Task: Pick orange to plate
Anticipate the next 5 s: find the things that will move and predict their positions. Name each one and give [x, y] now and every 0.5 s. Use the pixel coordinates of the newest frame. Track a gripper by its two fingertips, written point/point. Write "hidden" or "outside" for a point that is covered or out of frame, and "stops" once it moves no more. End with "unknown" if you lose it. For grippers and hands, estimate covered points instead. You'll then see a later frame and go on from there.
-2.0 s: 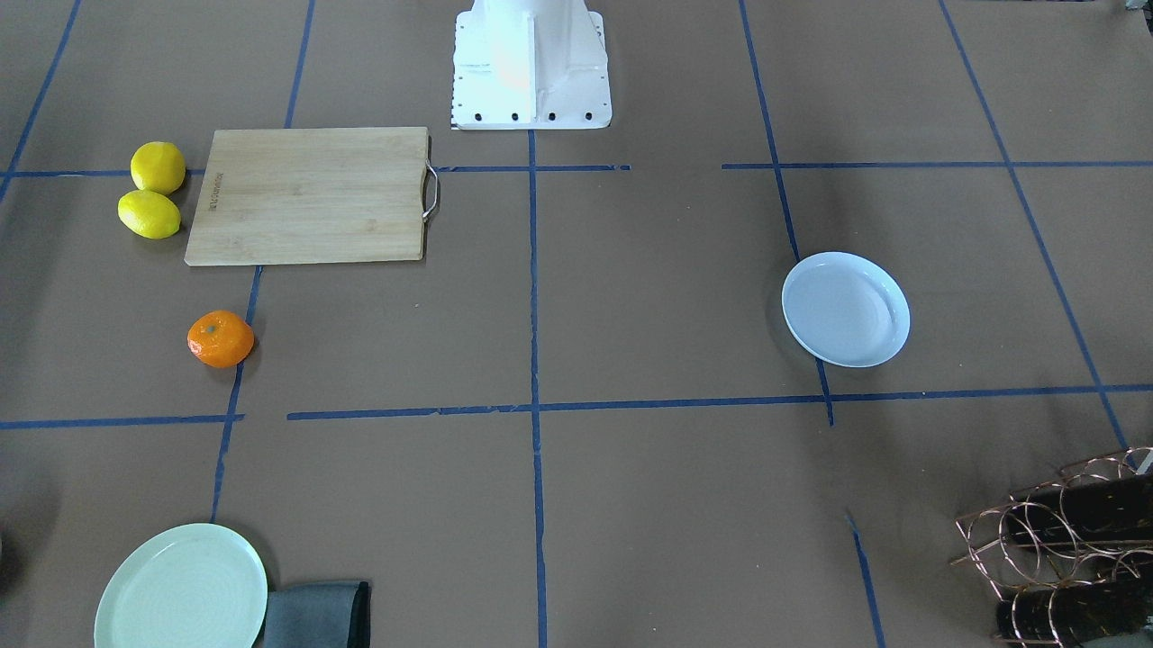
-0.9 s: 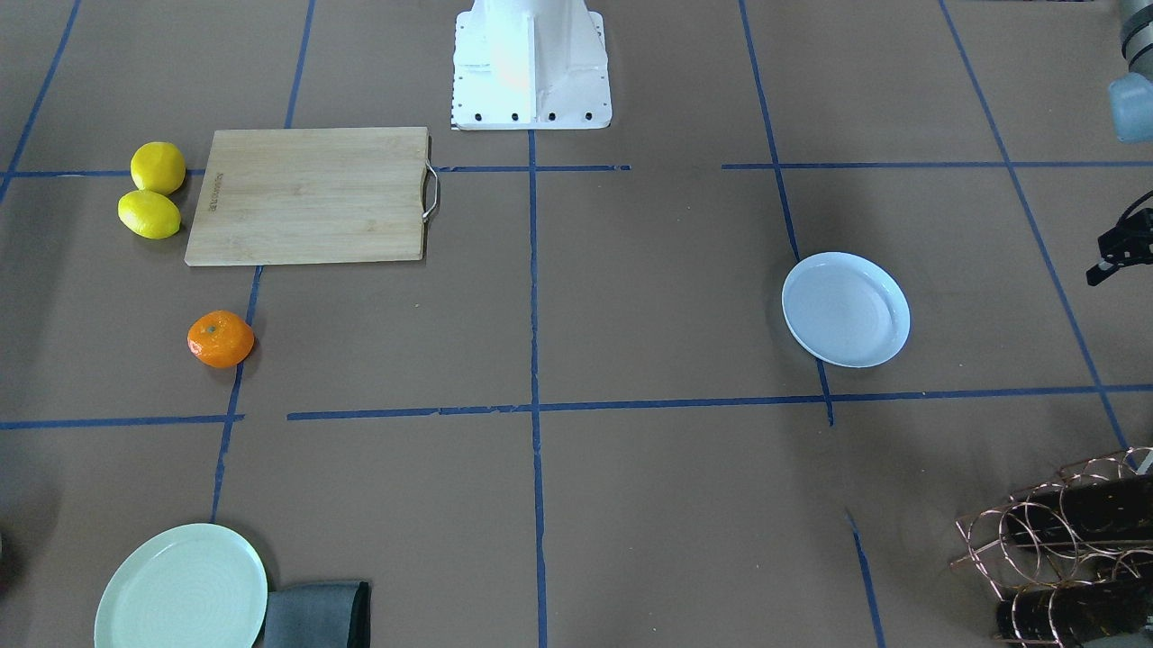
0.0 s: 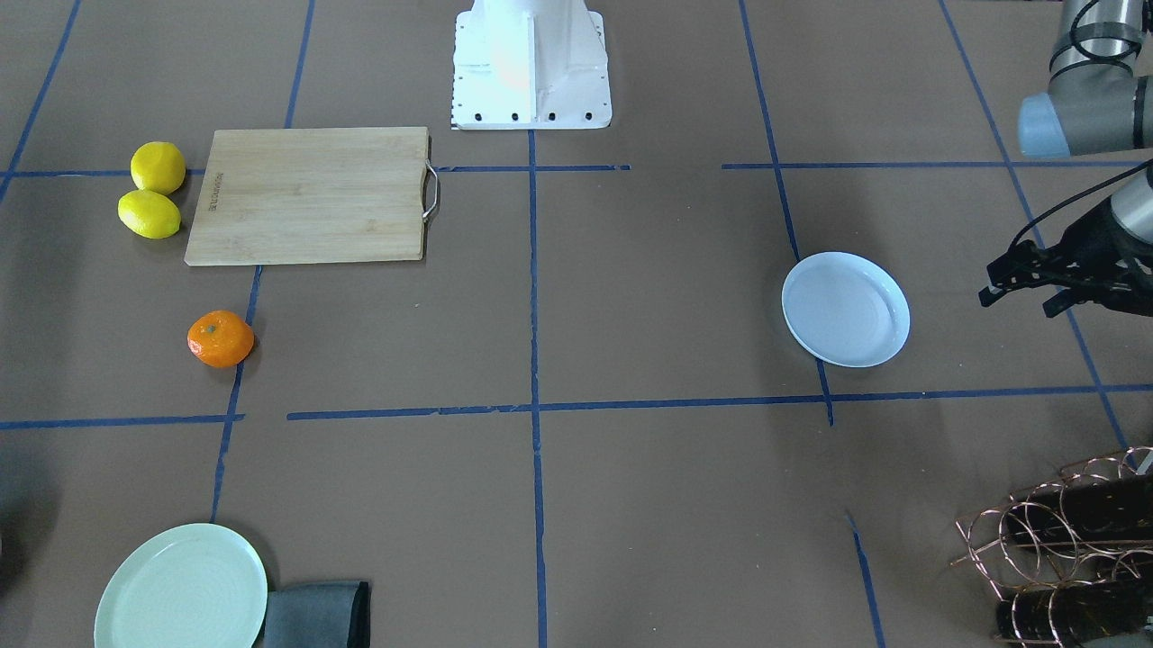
pale blue plate: [845, 310] [845, 310] [845, 310] [845, 310] [843, 310] [828, 315] [805, 324] [720, 330] [594, 334] [564, 334] [549, 332]
robot's left gripper: [1035, 312]/[975, 303] [965, 309]/[909, 309] [930, 305]/[879, 307] [919, 304]/[873, 305] [900, 307]/[885, 307] [900, 286]/[898, 286] [895, 293]/[893, 293] [776, 308]/[774, 309] [646, 306]/[644, 307] [590, 298]/[589, 298] [599, 299]/[590, 302]
robot's right gripper: outside outside outside outside outside outside outside [64, 346]/outside [164, 341]/[95, 342] [198, 332]/[129, 335] [220, 330]/[152, 332]

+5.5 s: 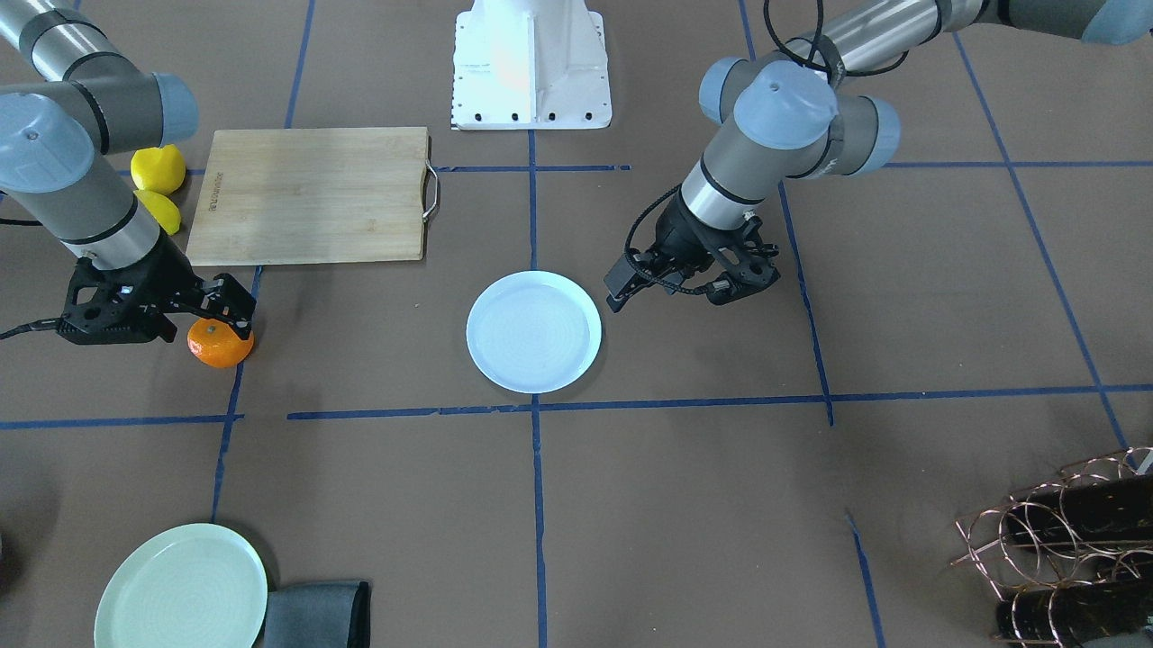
orange fruit: [220, 338] [223, 338] [226, 337] [235, 335] [301, 316] [370, 299] [440, 307] [489, 315] [531, 322] stops
robot's left gripper: [663, 291]/[613, 305] [686, 288]/[634, 302] [692, 289]/[640, 303] [725, 298]/[672, 310] [831, 301]/[769, 304] [978, 277]/[905, 273] [1031, 267]/[956, 261] [1126, 267]/[1046, 261] outside/[1073, 255] outside/[1083, 252] outside/[1140, 242]
robot's right gripper: [245, 335]/[176, 337] [247, 340]/[179, 341] [257, 338]/[191, 339] [260, 334]/[207, 336] [290, 313]/[235, 317] [400, 298]/[347, 301] [492, 307]/[440, 310] [538, 317]/[488, 320] [563, 317]/[505, 320] [565, 311]/[499, 314] [442, 288]/[365, 292]

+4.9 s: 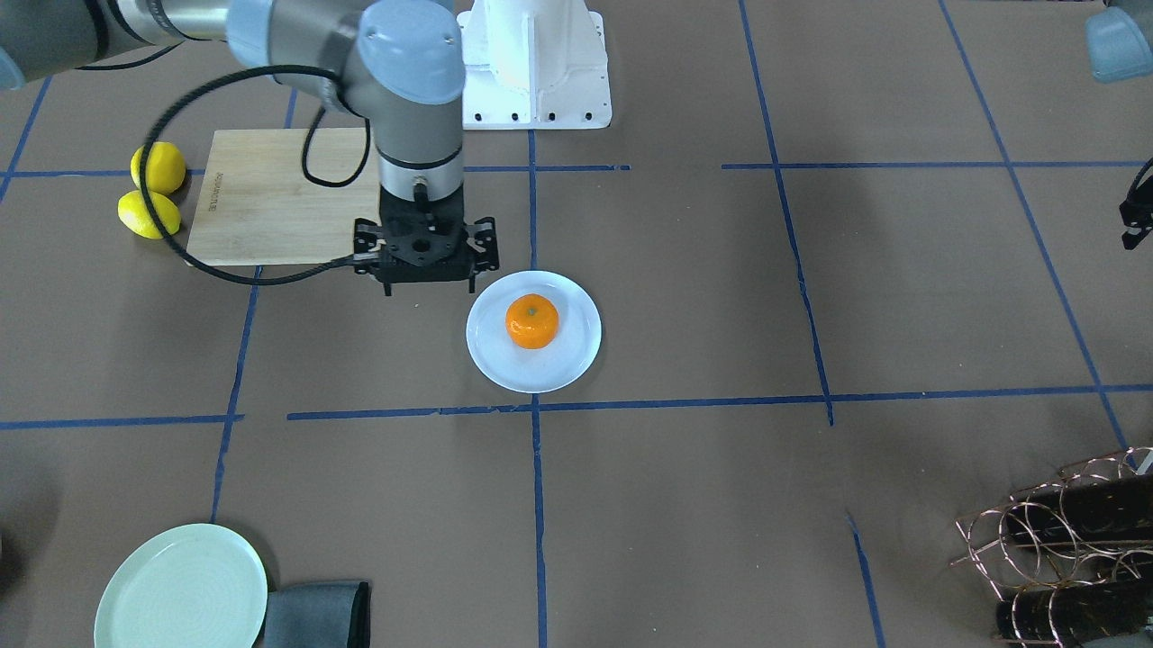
robot's left gripper: outside/[1127, 245] outside outside outside/[1151, 191] outside outside outside outside outside outside outside
robot's right gripper: [466, 290]/[391, 293] [246, 288]/[154, 301] [5, 282]/outside outside outside outside outside outside stops

